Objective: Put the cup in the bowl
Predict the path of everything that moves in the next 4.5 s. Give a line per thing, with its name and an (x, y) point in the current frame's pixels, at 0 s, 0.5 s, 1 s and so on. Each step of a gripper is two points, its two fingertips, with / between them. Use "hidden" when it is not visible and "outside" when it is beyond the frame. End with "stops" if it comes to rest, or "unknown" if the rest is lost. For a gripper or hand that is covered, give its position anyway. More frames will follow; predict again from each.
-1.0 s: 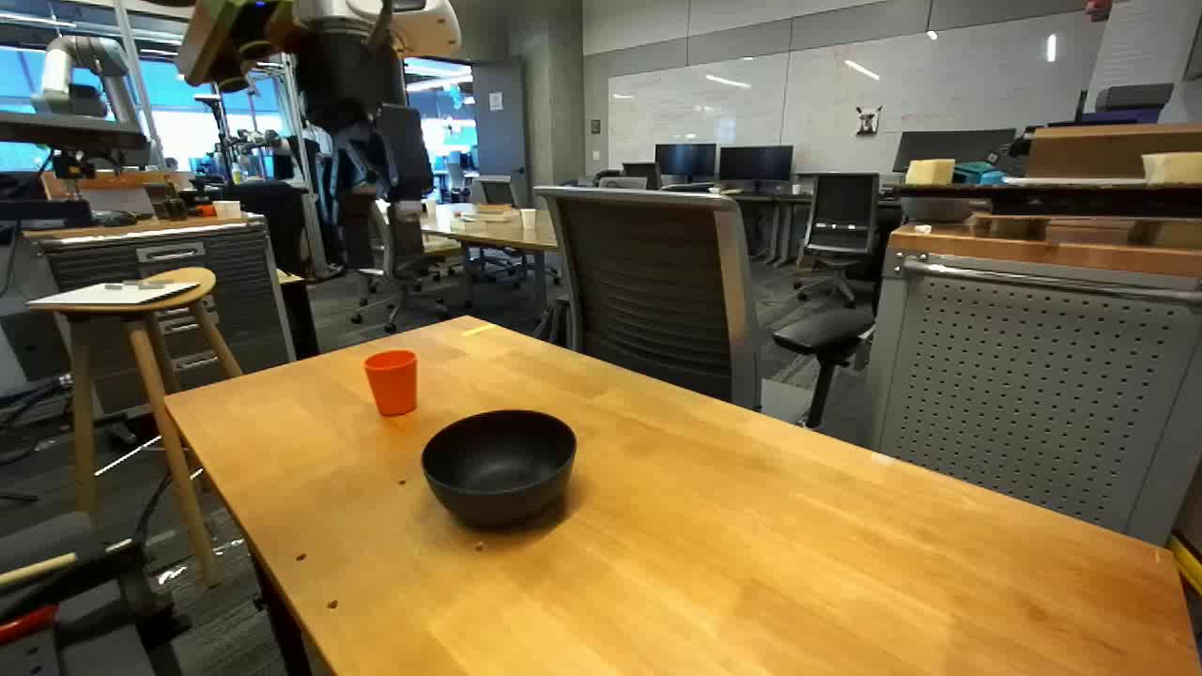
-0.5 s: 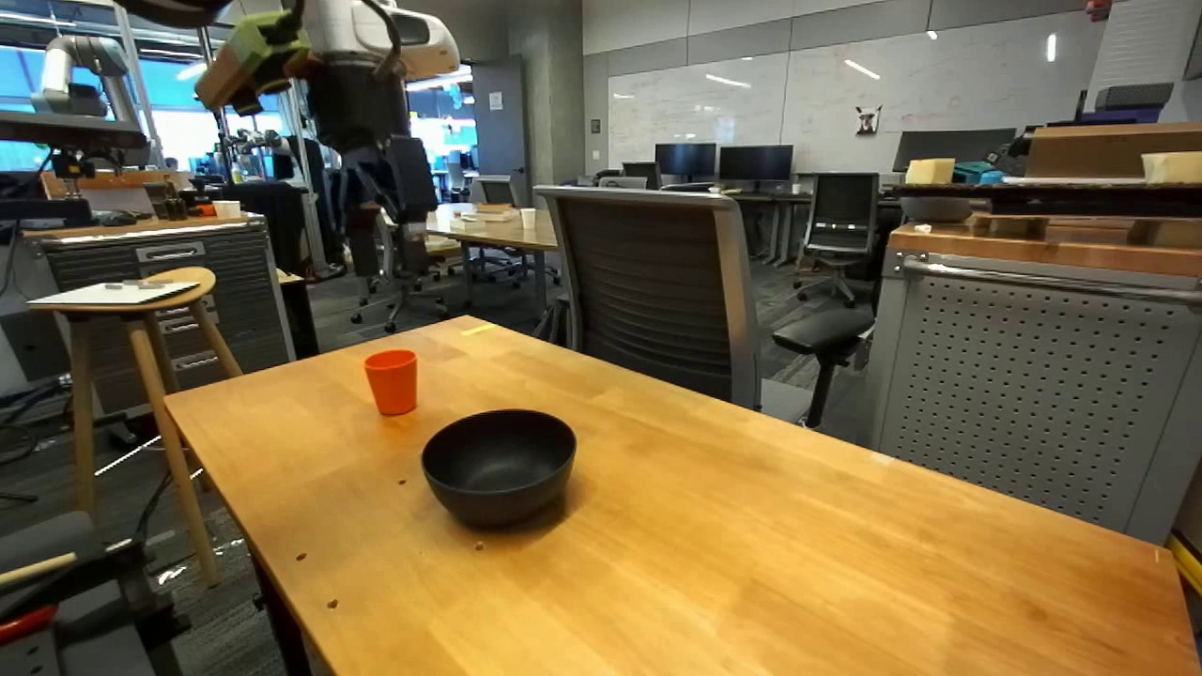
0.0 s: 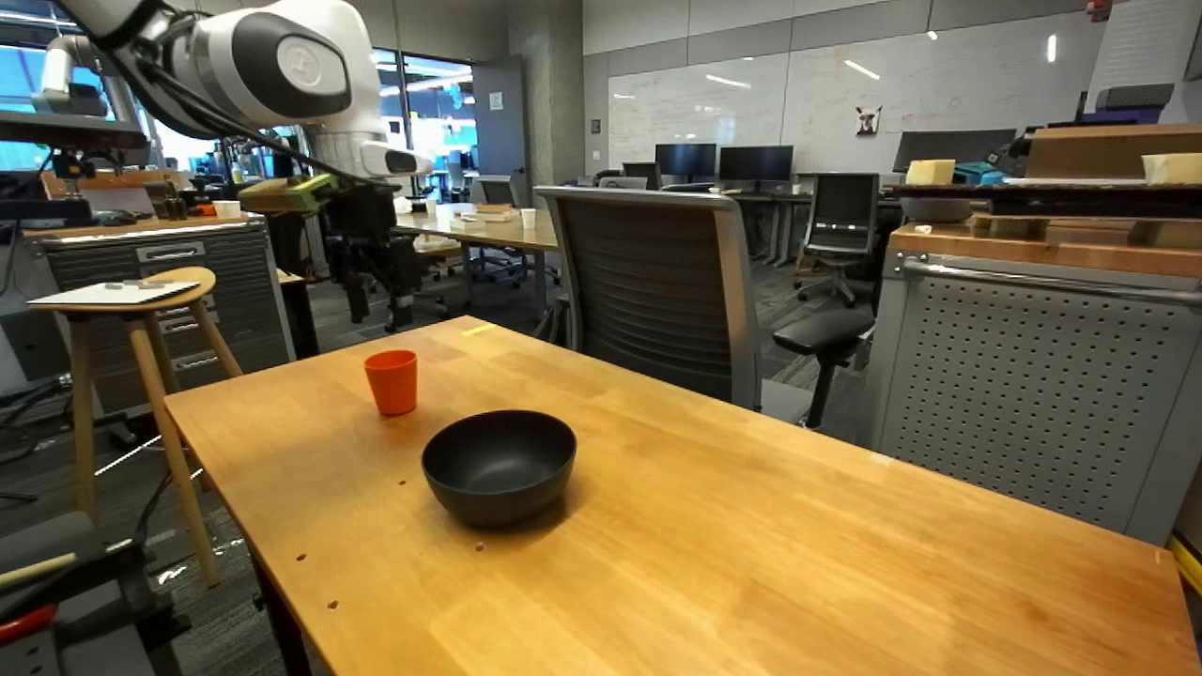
orange cup: (391, 383) (391, 383) (391, 383) (438, 362) (486, 341) (482, 417) (496, 445) stops
gripper: (405, 324)/(364, 318) (411, 351)/(372, 344) (420, 392)/(403, 389) (429, 353)/(427, 353) (503, 328)/(502, 328) (487, 431)/(487, 429) (475, 440)/(472, 421) (501, 368)/(481, 335) (406, 247)/(367, 222) (389, 234)/(349, 209)

